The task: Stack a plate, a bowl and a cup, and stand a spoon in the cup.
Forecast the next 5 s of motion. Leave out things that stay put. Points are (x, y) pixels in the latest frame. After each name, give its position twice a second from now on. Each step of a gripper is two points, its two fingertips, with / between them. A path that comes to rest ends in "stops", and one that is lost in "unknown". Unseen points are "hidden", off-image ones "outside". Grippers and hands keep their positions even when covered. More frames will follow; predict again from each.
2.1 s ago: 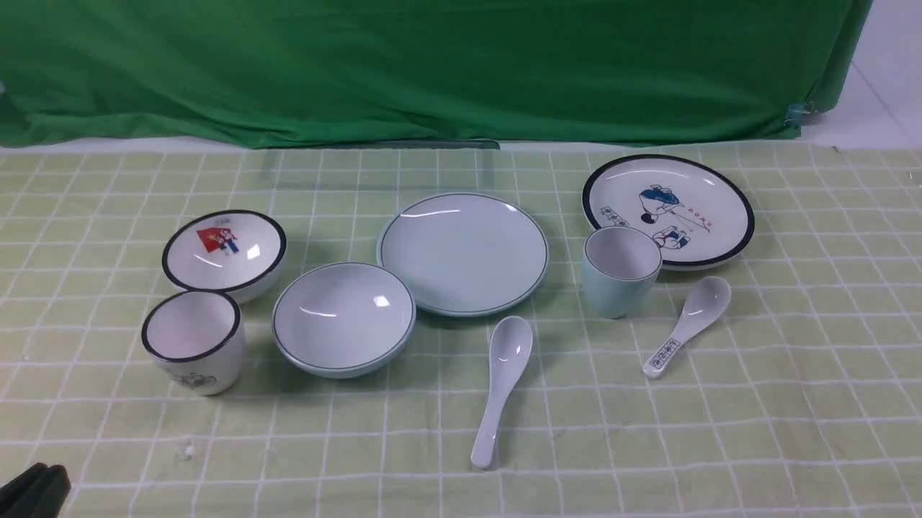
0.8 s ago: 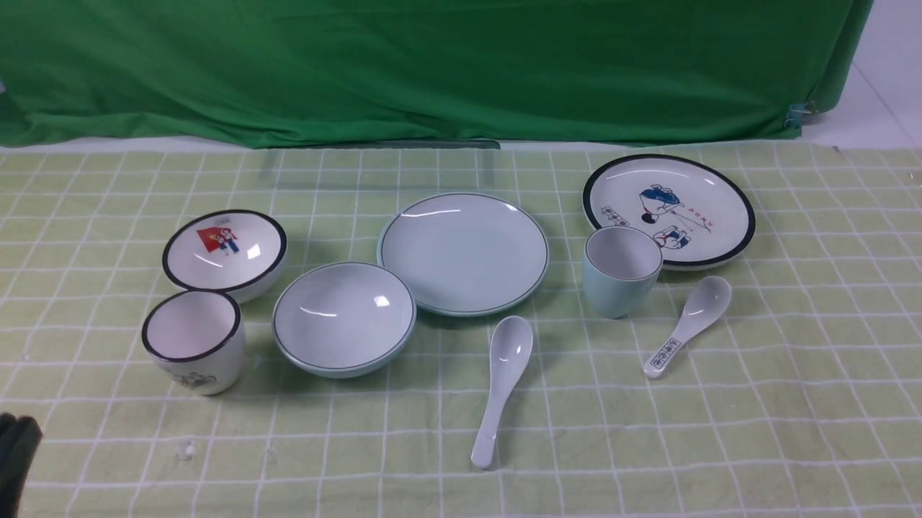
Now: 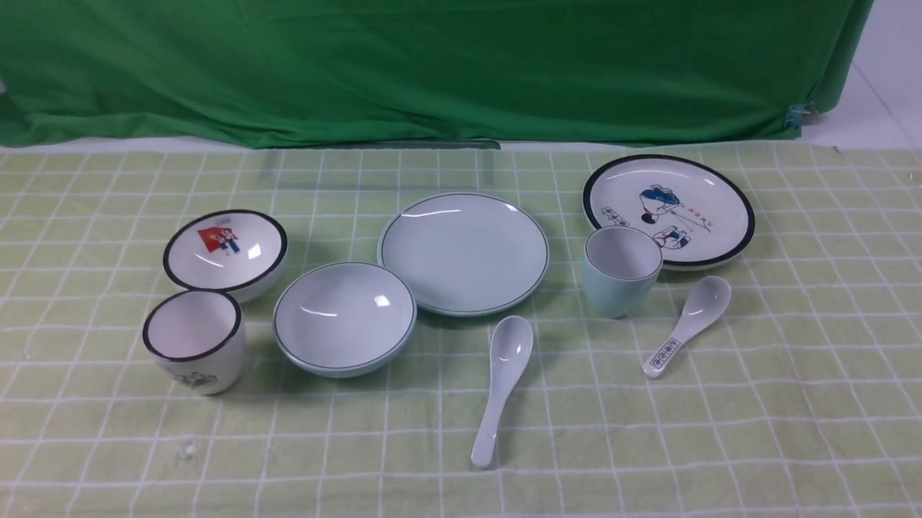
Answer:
pale blue bowl: (344, 319) (346, 318) (349, 317) (351, 315) (425, 265) (470, 238) stops
pale blue cup: (622, 270) (622, 270) (622, 270) (622, 270) (622, 270) (622, 270) (622, 270) (562, 187) (493, 197) (473, 224) (473, 223)
robot's left gripper: outside (193, 179)/(204, 182) (270, 253)/(328, 273) (301, 274)/(310, 277) (400, 152)/(403, 153) (391, 172)/(423, 184) outside (76, 335)/(84, 339) (142, 343)/(150, 346) stops
robot's right gripper: outside outside (761, 467)/(762, 466) (745, 436)/(747, 434) (740, 426)/(743, 423) (690, 376)/(719, 357) (632, 241)/(668, 230) (621, 165)/(627, 162) (498, 204)/(503, 201) (488, 182)/(514, 162) (516, 383)/(507, 346)

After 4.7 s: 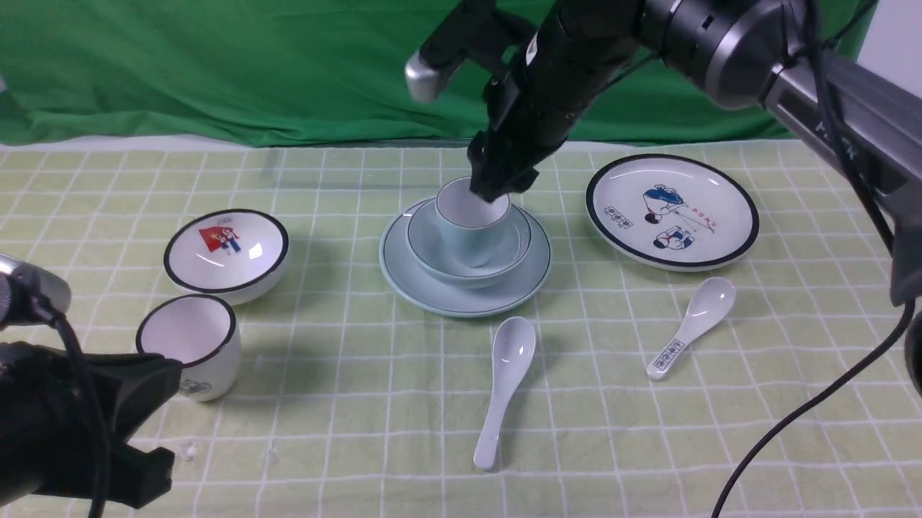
plain long pale spoon: (503, 390) (503, 390) (465, 310) (428, 231) (390, 151) (414, 164) (438, 177) (452, 184) stops
robot's left gripper: (142, 342)/(150, 345) (140, 339)/(149, 343) (139, 337)/(150, 342) (138, 337)/(151, 342) (137, 332)/(151, 337) (136, 328)/(151, 334) (134, 325)/(149, 331) (133, 325)/(150, 332) (132, 325)/(151, 333) (127, 315)/(148, 324) (121, 296)/(146, 305)
robot's right gripper: (478, 195)/(498, 164) (522, 421)/(506, 384) (487, 412)/(475, 384) (448, 414)/(441, 398) (394, 160)/(400, 155) (432, 153)/(455, 141) outside (884, 259)/(886, 258) (872, 492)/(876, 489) outside outside

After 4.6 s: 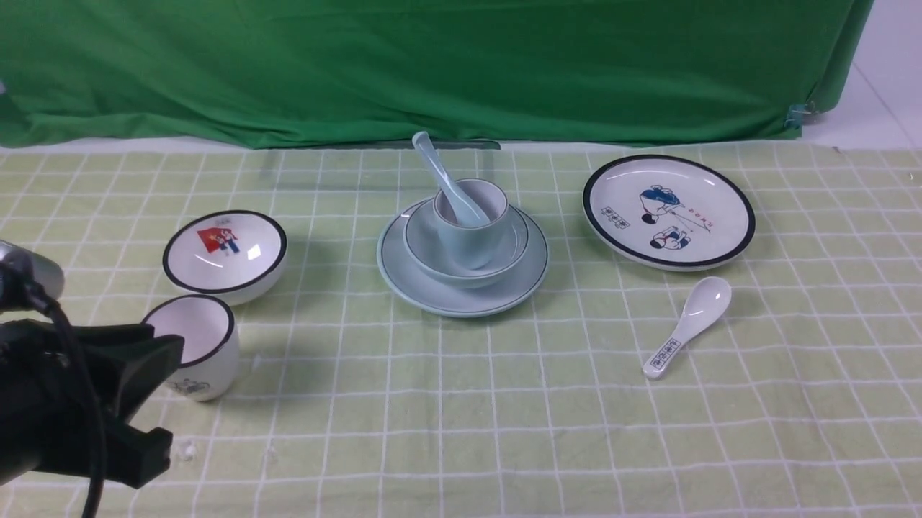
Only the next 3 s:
robot's left gripper: (126, 310)/(147, 319) (121, 295)/(146, 305) (26, 335)/(58, 345) (26, 482)/(28, 482) stops

